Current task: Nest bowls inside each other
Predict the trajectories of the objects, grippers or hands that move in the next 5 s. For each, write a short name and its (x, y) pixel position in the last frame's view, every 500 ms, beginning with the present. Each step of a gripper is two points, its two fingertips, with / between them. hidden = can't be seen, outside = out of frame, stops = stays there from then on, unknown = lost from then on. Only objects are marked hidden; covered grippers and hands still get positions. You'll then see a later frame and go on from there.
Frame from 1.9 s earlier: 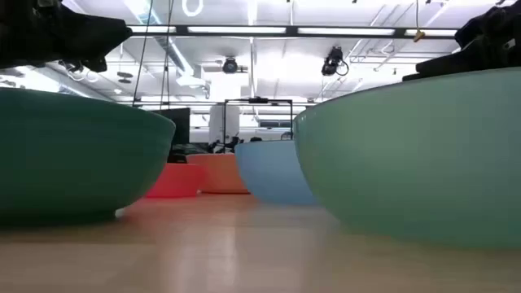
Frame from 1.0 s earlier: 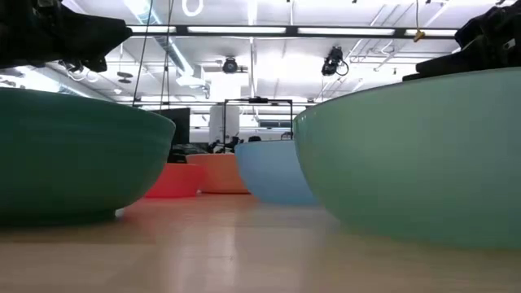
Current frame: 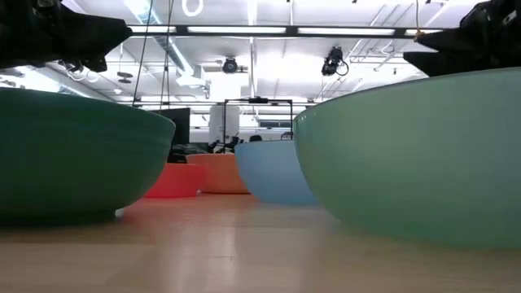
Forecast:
mint green bowl: (431, 158) (431, 158) (431, 158) (431, 158) (431, 158) (431, 158) (431, 158) (431, 158) (441, 156) (448, 155) (448, 155)
light blue bowl: (295, 172) (295, 172) (295, 172) (295, 172) (295, 172) (295, 172) (295, 172) (296, 171) (306, 171) (332, 86) (399, 11)
robot's left gripper: (130, 31)/(123, 24) (129, 27)/(121, 17) (134, 31)/(128, 21) (170, 56)/(169, 53) (163, 79)/(165, 75) (164, 90)/(169, 86) (165, 89)/(169, 86) (167, 88)/(171, 86) (169, 86)/(173, 85) (169, 86)/(172, 85) (147, 96)/(146, 93)
robot's right gripper: (424, 41)/(411, 56) outside/(422, 15) outside/(422, 12) (374, 34)/(372, 48) (347, 122)/(356, 126) (348, 125)/(359, 128) (349, 144)/(360, 148) (346, 166)/(357, 170) (346, 169)/(347, 169) (337, 126)/(337, 126) (391, 42)/(391, 42)

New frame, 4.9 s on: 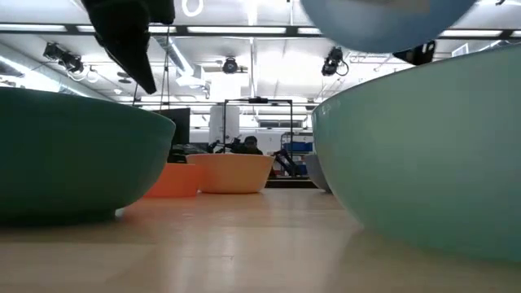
light blue bowl: (388, 0) (444, 57) (446, 137) (446, 137) (448, 129) (449, 122) (449, 122) (449, 122) (449, 122) (449, 120) (449, 116)
orange bowl: (230, 173) (230, 173) (230, 173) (230, 173) (230, 173) (230, 173) (230, 173) (230, 169) (285, 89) (354, 42) (407, 50)
robot's left gripper: (154, 94)/(154, 92) (114, 91)/(106, 81) (147, 86)/(140, 78) (194, 72)/(191, 71) (195, 71)/(193, 70) (221, 105)/(217, 107) (220, 152)/(217, 154) (230, 175)/(228, 179) (287, 85)/(287, 85) outside outside
robot's right gripper: (376, 39)/(376, 39) (412, 98)/(412, 98) (415, 92)/(409, 103) (394, 57)/(391, 73) (406, 127)/(403, 135) outside/(387, 12) outside/(391, 12) (391, 16)/(389, 30) (388, 29)/(389, 40) (394, 17)/(395, 26) outside

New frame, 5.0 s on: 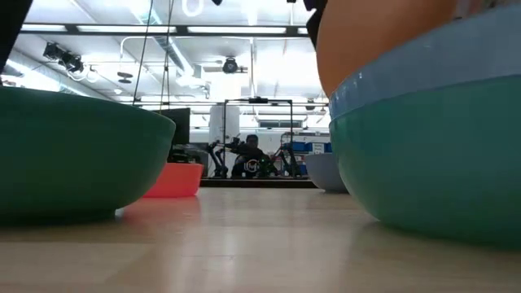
orange bowl: (407, 50) (431, 78) (437, 87) (440, 93) stops
dark green bowl: (65, 155) (65, 155) (65, 155) (65, 155) (65, 155) (66, 155) (68, 155) (70, 155) (96, 91) (262, 59) (400, 36)
robot's left gripper: outside outside outside outside (22, 15)/outside outside outside outside (15, 74)/(12, 74) outside outside
robot's right gripper: outside outside (439, 40)/(435, 48) (448, 61)/(444, 68) (447, 60)/(442, 68) (438, 48)/(435, 57) (437, 48)/(434, 57) (438, 49)/(435, 58) (437, 49)/(434, 58) (427, 50)/(426, 56) (433, 38)/(432, 46)

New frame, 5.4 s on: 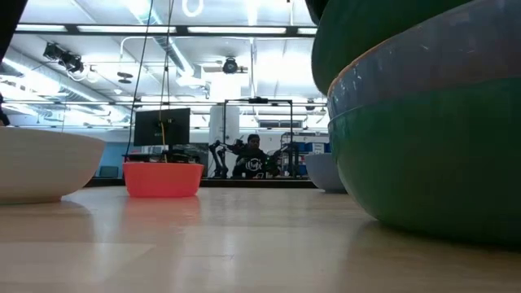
dark green bowl: (419, 49) (441, 78) stops
robot's left gripper: outside outside (297, 1)/outside outside outside outside outside outside outside (15, 30)/(0, 25) outside
robot's right gripper: (433, 37)/(432, 45) (435, 38)/(433, 45) (472, 77)/(470, 83) (473, 124)/(468, 124) (465, 160)/(461, 153) (450, 138)/(450, 136) (464, 149)/(463, 144) (477, 181)/(476, 175) (466, 145)/(466, 145) outside outside

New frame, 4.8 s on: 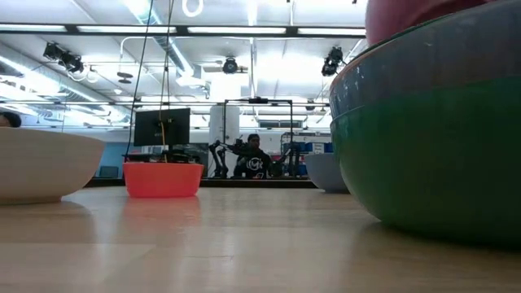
pink bowl: (444, 20) (433, 55) (436, 47) stops
white bowl: (33, 165) (33, 165) (33, 165) (34, 165) (35, 165) (35, 165) (32, 165) (85, 70) (252, 20) (345, 5) (411, 20)
robot's left gripper: outside outside (15, 113)/outside outside outside outside outside (59, 56)/(58, 56) outside outside outside
robot's right gripper: outside outside outside outside outside outside outside outside/(441, 2) (415, 18)/(418, 30) (413, 8)/(418, 18) (416, 9)/(420, 19)

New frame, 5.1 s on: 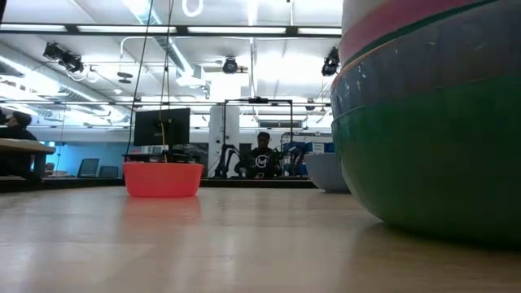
white bowl: (427, 24) (427, 33) (427, 33) (427, 33) (427, 33) (427, 32) (427, 31) (427, 30) (431, 32) (435, 34) (435, 34)
grey bowl: (338, 173) (338, 173) (338, 173) (338, 173) (337, 173) hidden hidden hidden (417, 15) (425, 21) (425, 21)
robot's left gripper: outside outside outside outside outside outside outside (183, 13)/(185, 14) (162, 54)/(162, 56) (160, 109)/(152, 111) (151, 165)/(145, 168)
robot's right gripper: (416, 9)/(420, 19) (381, 52)/(387, 57) (319, 130)/(326, 134) (320, 152)/(328, 153) (326, 165)/(333, 165) (336, 176)/(336, 176) outside outside outside outside outside

